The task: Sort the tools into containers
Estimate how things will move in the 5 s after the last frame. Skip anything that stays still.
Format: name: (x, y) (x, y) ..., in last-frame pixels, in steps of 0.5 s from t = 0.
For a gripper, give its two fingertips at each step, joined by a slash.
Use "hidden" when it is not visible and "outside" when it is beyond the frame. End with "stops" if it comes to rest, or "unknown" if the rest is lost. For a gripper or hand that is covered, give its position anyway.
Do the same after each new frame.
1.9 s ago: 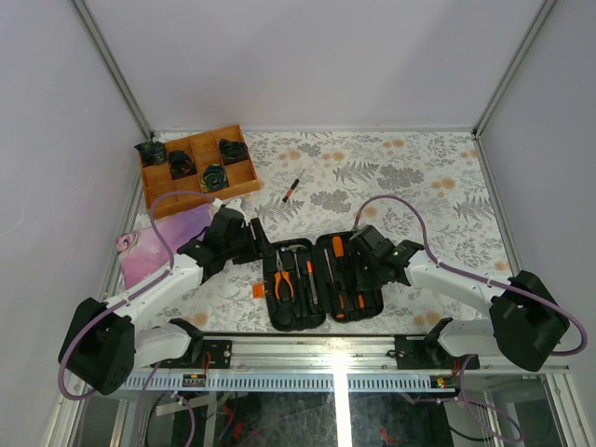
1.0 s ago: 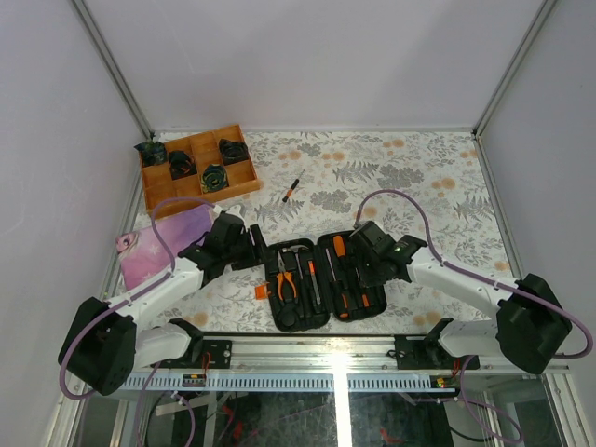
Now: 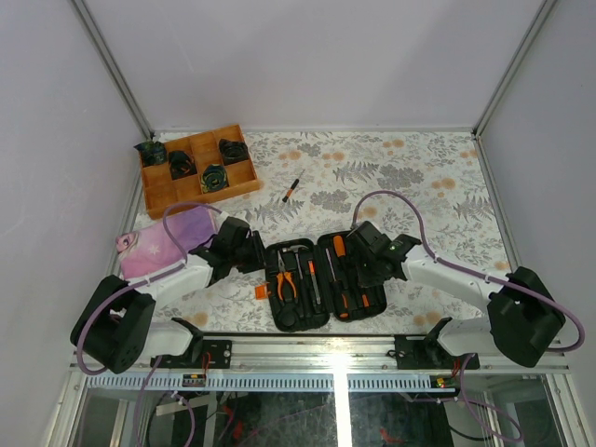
robot's left gripper: (266, 264)/(272, 262) (267, 263)/(272, 262) (268, 263)/(271, 262) (268, 263)/(271, 262) (261, 244)/(272, 242) (262, 200)/(280, 197) (265, 152)/(283, 151) (277, 165)/(294, 165) (276, 185)/(288, 186) (280, 191)/(288, 193) (283, 192)/(286, 192)
robot's right gripper: (360, 284)/(363, 284) (360, 285)/(361, 285) (361, 288)/(361, 288) (361, 290)/(361, 290) (347, 274)/(356, 271) (343, 259)/(357, 257) (348, 258)/(363, 255) (353, 260)/(369, 258) stops

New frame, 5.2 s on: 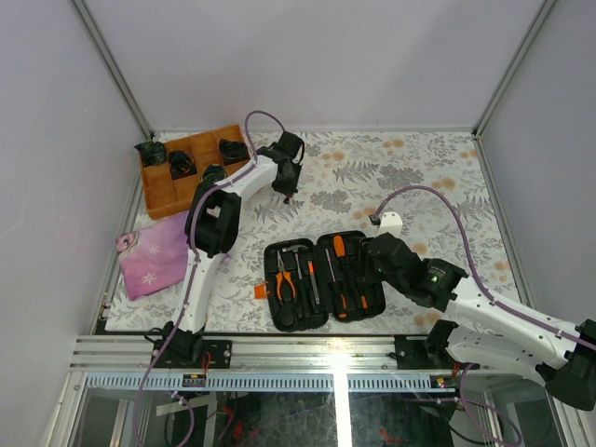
small black and orange screwdriver: (292, 188) (286, 190) (283, 194) (288, 214) (298, 227) (303, 231) (305, 232) (320, 233) (331, 251) (338, 263) (346, 268)
robot's left gripper: (283, 193)/(284, 193) (282, 194)/(283, 194) (280, 193)/(281, 193) (285, 235)/(287, 235) (299, 242)/(299, 242) (305, 246)/(305, 246) (305, 248)/(308, 248) (290, 244)/(302, 244) (267, 249)/(282, 246) (262, 263)/(272, 260) (267, 260)/(269, 259)
robot's right gripper: (353, 263)/(368, 261) (358, 256)/(374, 255) (354, 243)/(368, 242) (329, 227)/(344, 226) (306, 229)/(318, 229) (300, 232)/(309, 232) (302, 233)/(304, 233) (318, 234)/(320, 233) (329, 253)/(332, 252) (334, 260)/(337, 259) (342, 265)/(345, 264)

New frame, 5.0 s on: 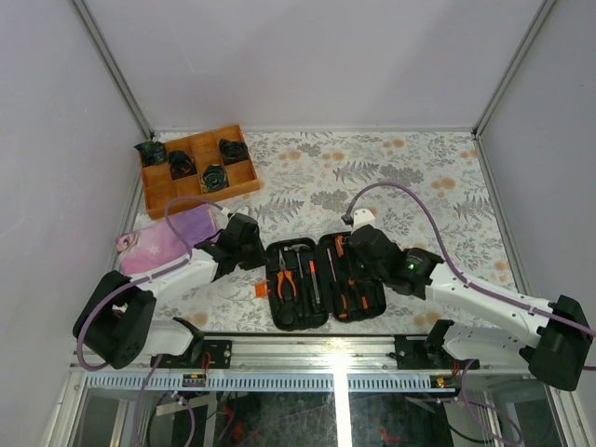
small black and orange screwdriver: (346, 268) (361, 267) (367, 270) (367, 278) (368, 281) (370, 285) stops
robot's right gripper: (343, 265)/(346, 264) (363, 261)/(366, 261) (364, 270)/(367, 270) (368, 281)/(370, 281) (370, 286)/(373, 286) (368, 286)/(375, 285) (370, 285)/(373, 285) (368, 280)/(371, 280) stops

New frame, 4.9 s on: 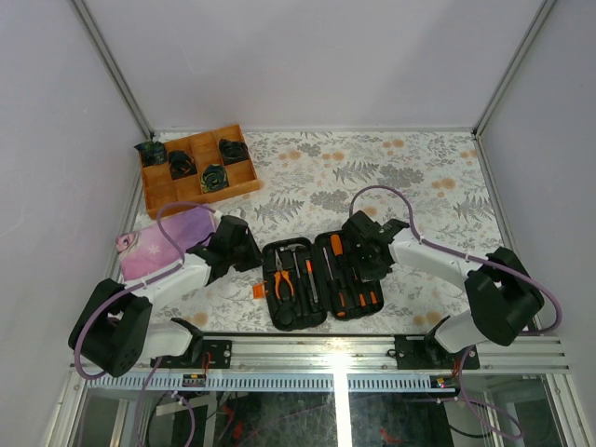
black tool case: (322, 278) (322, 278) (322, 278) (322, 278) (322, 278) (329, 280) (334, 276) (333, 272) (327, 270) (318, 271) (313, 274)
small black and orange screwdriver: (370, 286) (370, 286) (370, 286) (370, 286) (370, 286) (376, 290) (381, 288) (376, 279) (360, 275) hidden hidden
robot's left gripper: (265, 261)/(266, 261) (265, 260)/(267, 260) (264, 260)/(267, 259) (259, 254)/(267, 251) (265, 266)/(268, 265) (273, 267)/(275, 267) (280, 260)/(282, 259) (279, 259)/(281, 258) (282, 262)/(286, 260) (276, 252)/(287, 248) (252, 255)/(265, 249)
robot's right gripper: (368, 283)/(368, 283) (368, 285)/(368, 285) (359, 260)/(367, 258) (366, 250)/(377, 249) (375, 255)/(386, 257) (378, 264)/(380, 264) (384, 262)/(384, 263) (384, 246)/(384, 246) (362, 237)/(363, 237) (339, 237)/(340, 237) (319, 240)/(322, 240)

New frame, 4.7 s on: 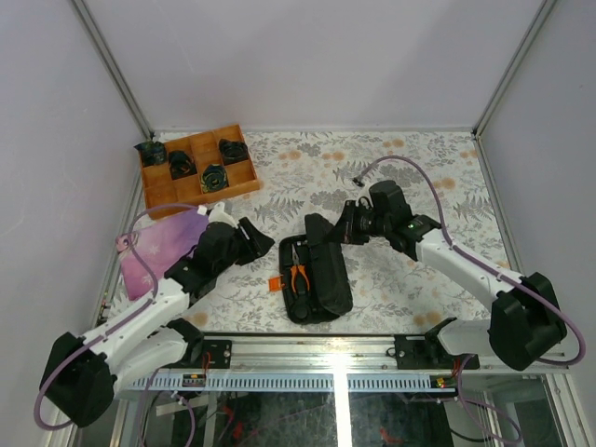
robot's left gripper: (260, 246)/(273, 241) (250, 262)/(263, 256) (252, 267)/(272, 259) (255, 274)/(279, 263) (257, 278)/(281, 266) (252, 271)/(275, 258) (267, 269)/(284, 258) (276, 271)/(285, 264) stops
robot's right gripper: (326, 238)/(327, 238) (315, 239)/(327, 240) (313, 248)/(337, 247) (306, 267)/(330, 264) (307, 269)/(331, 266) (317, 255)/(340, 254) (319, 253)/(342, 252) stops

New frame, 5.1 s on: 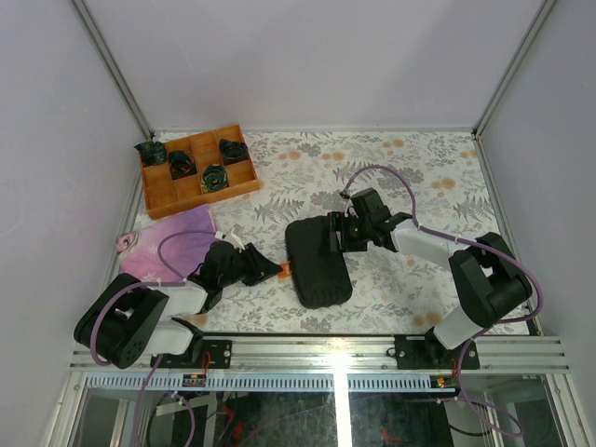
robot's left gripper: (280, 269)/(283, 267) (280, 268)/(283, 266) (281, 269)/(284, 267) (289, 264)/(291, 262) (286, 263)/(293, 259) (286, 265)/(290, 262) (285, 263)/(288, 261) (277, 268)/(281, 266) (280, 268)/(283, 266) (282, 265)/(284, 264) (276, 266)/(278, 265)

